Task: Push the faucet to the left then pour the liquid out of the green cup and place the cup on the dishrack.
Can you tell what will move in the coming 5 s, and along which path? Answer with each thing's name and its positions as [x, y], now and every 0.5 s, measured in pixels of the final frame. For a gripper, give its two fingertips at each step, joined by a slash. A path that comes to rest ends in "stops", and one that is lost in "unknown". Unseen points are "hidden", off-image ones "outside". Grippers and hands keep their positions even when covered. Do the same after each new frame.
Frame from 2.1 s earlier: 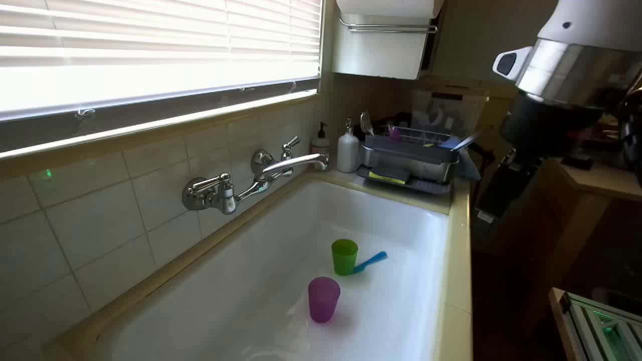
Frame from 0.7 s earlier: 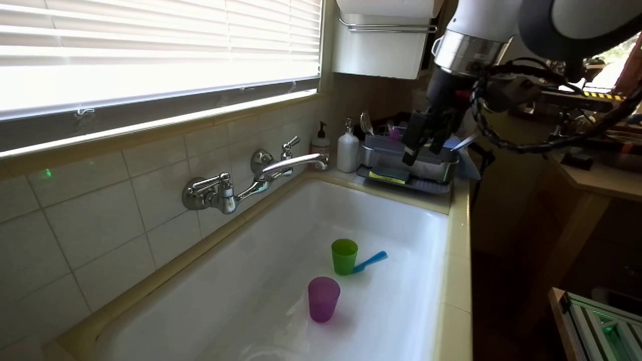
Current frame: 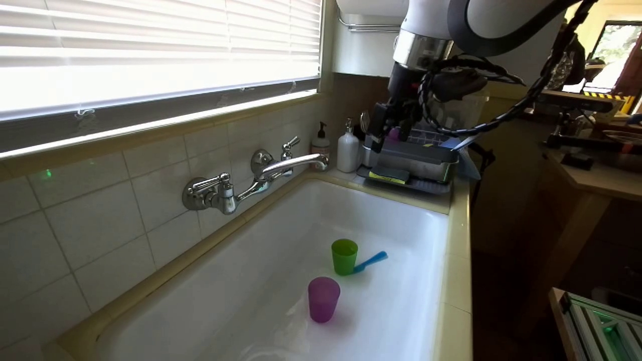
chrome faucet spout: [293, 165] [293, 165] [293, 165] [293, 166] [292, 167] [292, 168] [291, 169] [290, 171] [284, 175] [272, 180] [256, 183]
gripper: [400, 140]/[377, 151] [391, 137]/[366, 144] [360, 147]/[346, 150] [329, 152]/[329, 152] [314, 161]/[314, 161] [314, 164]/[314, 164] [313, 165]/[313, 165] [307, 172]/[307, 172] [303, 177]/[302, 177] [285, 188]/[284, 188] [263, 200]/[262, 200]

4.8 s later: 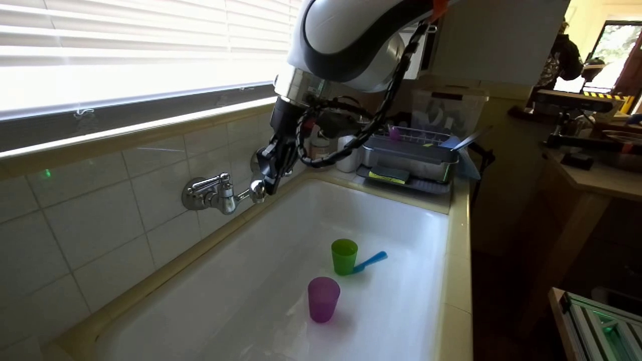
gripper: [270, 192]/[270, 193] [258, 200]/[258, 200] [255, 194]/[254, 194] [285, 178]/[285, 178] [338, 180]/[337, 180] [373, 189]/[363, 194] [382, 195]/[362, 201] [382, 198]/[361, 204] [379, 216]/[359, 223] [370, 229]/[353, 238] [362, 233]/[346, 242]

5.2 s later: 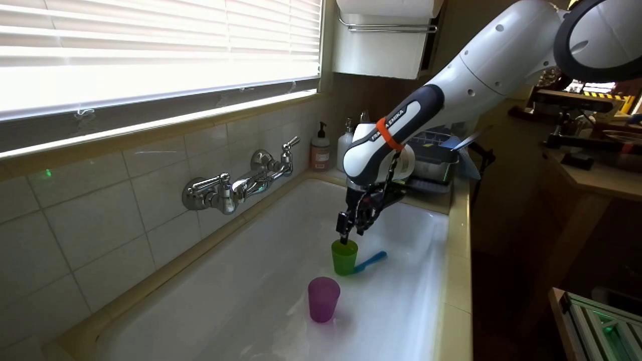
green plastic cup: [344, 257] [345, 256] [342, 254] [341, 255] [339, 255] [340, 255] [343, 240] [345, 225] [347, 211] [346, 202] [346, 193]
gripper: [360, 234]/[345, 243] [351, 240]/[346, 243] [347, 241]/[345, 242] [351, 239]/[341, 246] [347, 244]/[345, 244] [347, 244]/[346, 245] [348, 224]/[348, 225] [351, 208]/[351, 209] [349, 199]/[348, 201] [347, 191]/[346, 192] [344, 183]/[344, 184]

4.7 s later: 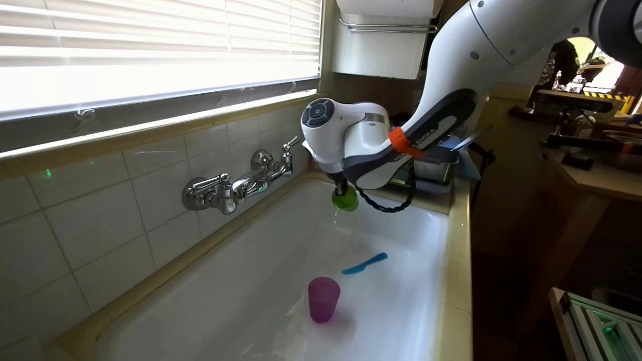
green plastic cup: [345, 198] [346, 189] [346, 184] [347, 179] [350, 172] [352, 164] [354, 157] [355, 152] [356, 149] stops
gripper: [345, 186]/[345, 187] [344, 179]/[344, 180] [343, 172]/[343, 174] [343, 165]/[343, 166] [345, 158]/[345, 159] [349, 144]/[349, 146] [353, 133]/[353, 135] [355, 120]/[355, 122] [358, 112]/[358, 113] [362, 100]/[362, 102] [361, 97]/[362, 98]

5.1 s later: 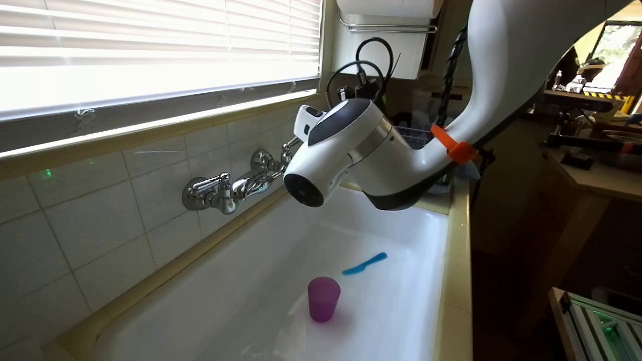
green plastic cup: [356, 146] [357, 145] [358, 143] [365, 142] [376, 148] [384, 152] [398, 148] [415, 139] [432, 131] [447, 125] [454, 120]
gripper: [361, 97]/[362, 98] [359, 97]/[360, 99] [357, 104]/[357, 106] [359, 122]/[360, 123] [373, 134]/[373, 135] [386, 138]/[385, 140] [406, 135]/[405, 136] [425, 126]/[424, 127] [442, 116]/[441, 117] [456, 112]/[455, 113] [465, 107]/[464, 108]

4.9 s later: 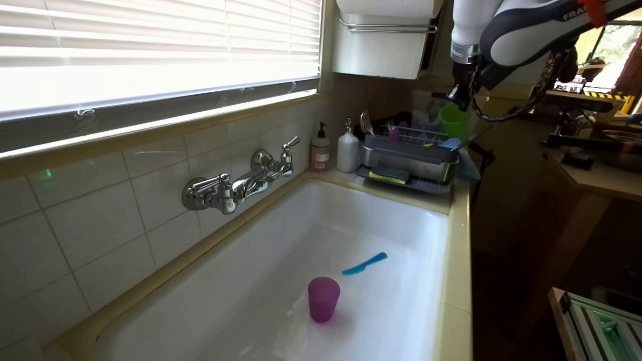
green plastic cup: [454, 120] [450, 118] [441, 122] [444, 126] [434, 133] [427, 139] hidden hidden hidden hidden hidden
gripper: [464, 108]/[463, 109] [460, 106]/[459, 106] [452, 113]/[451, 113] [456, 117]/[455, 117] [444, 124]/[443, 125] [438, 129]/[435, 129] [442, 124]/[426, 128] [437, 120]/[414, 126] [420, 120]/[396, 124] [393, 142]/[371, 145] [374, 170]/[356, 174]

